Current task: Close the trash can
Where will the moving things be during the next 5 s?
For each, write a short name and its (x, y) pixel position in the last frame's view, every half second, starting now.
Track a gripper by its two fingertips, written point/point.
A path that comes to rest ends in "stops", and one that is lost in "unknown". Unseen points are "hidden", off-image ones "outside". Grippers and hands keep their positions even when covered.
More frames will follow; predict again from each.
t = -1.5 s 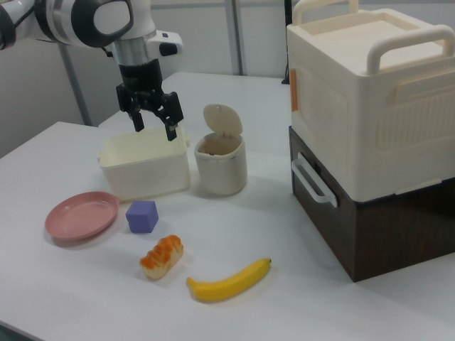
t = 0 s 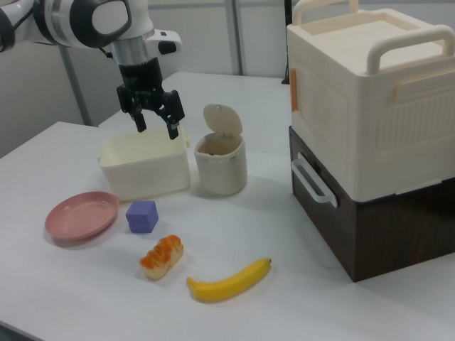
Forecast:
small cream trash can: (221, 154) (221, 154) (221, 154) (221, 154) (221, 154) (221, 154) (221, 156) (221, 158) (221, 160) (221, 162) (221, 163)
gripper: (174, 136)/(145, 130) (172, 138)/(163, 137) (193, 138)/(193, 138) (224, 116)/(224, 116) (237, 100)/(237, 100) (221, 91)/(221, 91) (228, 99)/(228, 99) (226, 114)/(226, 114) (219, 119)/(219, 119) (218, 133)/(218, 133) (217, 141)/(216, 141)

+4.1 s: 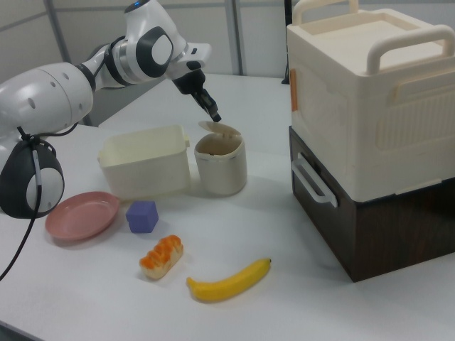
gripper: (219, 120)/(219, 120) (218, 135)/(218, 135) (216, 141)/(216, 141) (215, 145)/(214, 145) (214, 149)/(214, 149) (214, 152)/(214, 152) (222, 145)/(222, 145) (228, 127)/(228, 127) (205, 149)/(203, 148) (209, 138)/(196, 135) (222, 128)/(189, 122)

